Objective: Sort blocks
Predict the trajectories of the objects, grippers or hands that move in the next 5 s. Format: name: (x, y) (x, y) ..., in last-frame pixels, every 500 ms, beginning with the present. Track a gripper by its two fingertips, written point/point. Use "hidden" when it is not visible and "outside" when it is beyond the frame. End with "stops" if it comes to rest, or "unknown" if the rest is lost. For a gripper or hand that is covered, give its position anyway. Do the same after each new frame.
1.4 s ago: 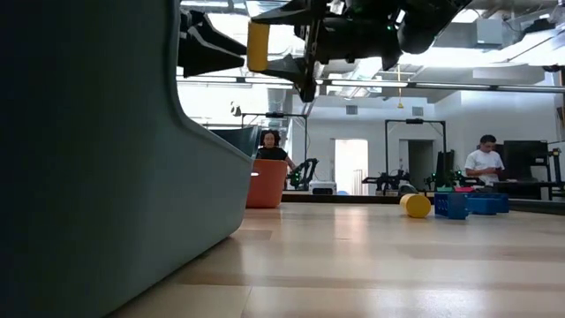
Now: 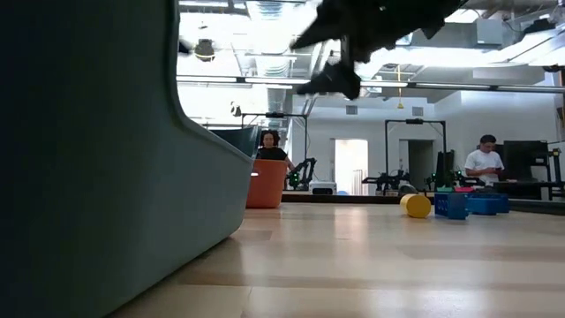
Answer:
robot's left gripper: (193, 57)/(183, 55) outside outside outside outside outside outside (53, 58)/outside (192, 38)/(187, 29) (219, 23)/(218, 12) (219, 17)/(217, 4)
robot's right gripper: (290, 49)/(298, 92) (306, 89)/(317, 116) (311, 92)/(324, 118) (313, 91)/(325, 117) (328, 97)/(342, 120) (355, 124)/(373, 132) (356, 124)/(373, 132) (357, 124)/(371, 127) (366, 131)/(381, 128) (359, 122)/(380, 123) (358, 124)/(380, 126)

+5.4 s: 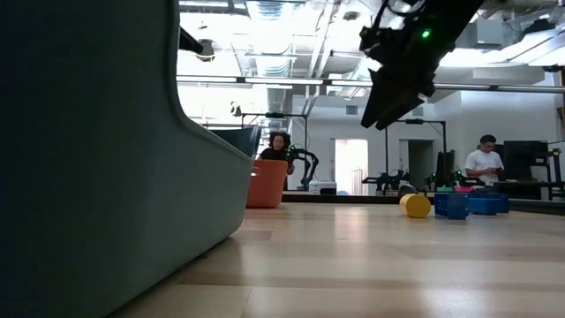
yellow cylinder block: (415, 206) (415, 206) (415, 206) (415, 206) (404, 205) (355, 163) (298, 110) (259, 68) (249, 42) hidden hidden
robot's left gripper: (205, 53)/(197, 51) (213, 33)/(208, 27) (210, 43)/(203, 40) (208, 48)/(201, 46) (201, 48)/(194, 45) (170, 49)/(153, 41) (185, 45)/(168, 39) (235, 35)/(229, 29) (256, 46)/(254, 37) (257, 38)/(257, 33) (100, 41)/(78, 20)
robot's right gripper: (363, 126)/(378, 129) (397, 171)/(407, 168) (385, 180)/(417, 178) (390, 199)/(423, 189) (392, 216)/(424, 205) (392, 217)/(409, 210) (297, 138)/(301, 140) (249, 61)/(251, 66) (245, 50)/(247, 54) (241, 42)/(246, 51) (301, 88)/(306, 98)

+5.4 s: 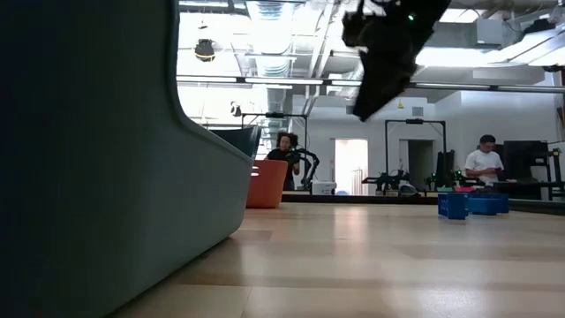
blue block with holes: (453, 206) (453, 206) (456, 206) (460, 206) (399, 184) (317, 115) hidden hidden hidden hidden hidden
robot's left gripper: outside outside (65, 82)/(9, 43) (82, 83)/(32, 52) (92, 83)/(44, 57) (119, 82)/(84, 68) (144, 75)/(118, 64) (145, 74)/(119, 64) (149, 73)/(124, 65) (167, 48)/(142, 36) (171, 39)/(145, 23)
robot's right gripper: (354, 117)/(363, 122) (423, 168)/(441, 161) (437, 199)/(465, 191) (444, 216)/(469, 207) (391, 201)/(397, 201) (300, 107)/(304, 109) (249, 145)/(252, 147) (241, 161)/(248, 166) (302, 97)/(303, 107) (462, 137)/(473, 139) (480, 196)/(499, 191)

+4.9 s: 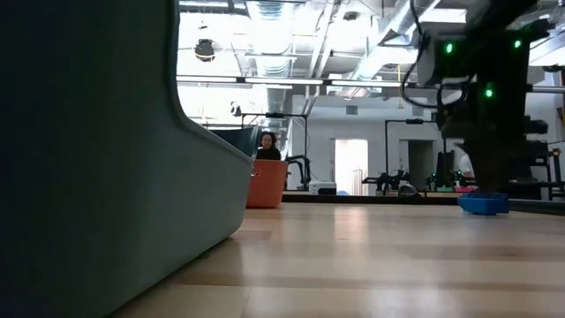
rounded blue block: (478, 206) hidden hidden hidden hidden hidden hidden hidden (445, 176) (301, 130) hidden
robot's left gripper: (171, 39)/(145, 23) (168, 41)/(142, 25) (166, 44)/(138, 29) (163, 48)/(136, 34) (154, 62)/(127, 48) (169, 53)/(147, 39) (169, 55)/(148, 40) (163, 63)/(141, 49) (158, 70)/(136, 58) (155, 62)/(128, 53) (144, 57)/(112, 45)
robot's right gripper: (484, 193)/(503, 188) (464, 207)/(483, 203) (471, 216)/(483, 213) (419, 175)/(421, 175) (521, 144)/(509, 152) outside outside outside (440, 184)/(425, 180) (276, 130)/(278, 129) (250, 164)/(257, 166)

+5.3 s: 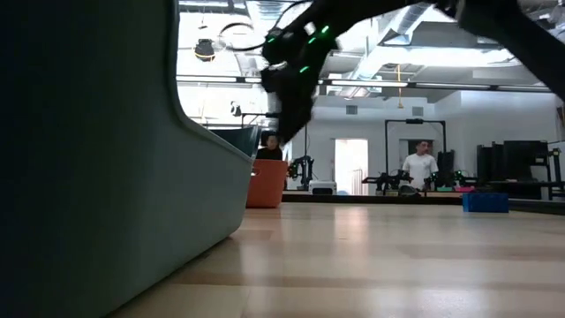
blue rectangular block: (486, 202) (486, 202) (486, 202) (482, 202) (403, 142) (316, 27) hidden hidden hidden (176, 98) (190, 102)
robot's left gripper: (148, 56)/(119, 44) (141, 63)/(111, 53) (144, 59)/(115, 46) (144, 59)/(114, 47) (173, 43)/(152, 40) (244, 23)/(240, 14) (265, 10)/outside (267, 4)/outside (243, 33)/(242, 29) (172, 125)/(175, 123) (199, 130)/(201, 128)
robot's right gripper: (284, 138)/(290, 144) (407, 142)/(409, 147) (488, 190)/(481, 186) (487, 209)/(481, 204) (390, 150)/(390, 151) outside outside outside outside/(272, 1) (317, 54)/(321, 73) (368, 51)/(372, 73)

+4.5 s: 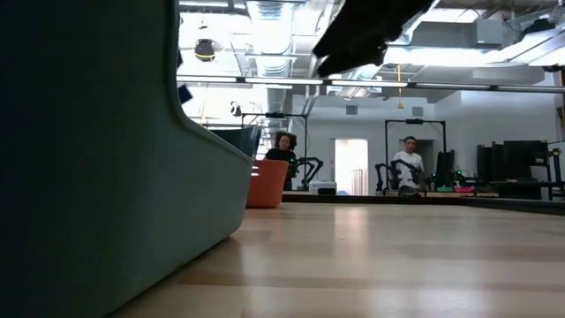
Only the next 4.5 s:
blue rectangular block: (176, 98) (190, 102) hidden hidden hidden hidden hidden hidden hidden hidden
robot's left gripper: (172, 125)/(175, 123) (199, 130)/(201, 128) (235, 164)/(237, 162) (244, 157)/(247, 153) (250, 58)/(244, 50) (230, 53)/(222, 46) (222, 57)/(214, 49) (219, 53)/(210, 46) (212, 60)/(203, 53) (202, 64)/(186, 61)
robot's right gripper: (317, 54)/(321, 73) (368, 51)/(372, 73) (467, 68)/(465, 91) outside/(552, 102) outside outside outside outside outside outside

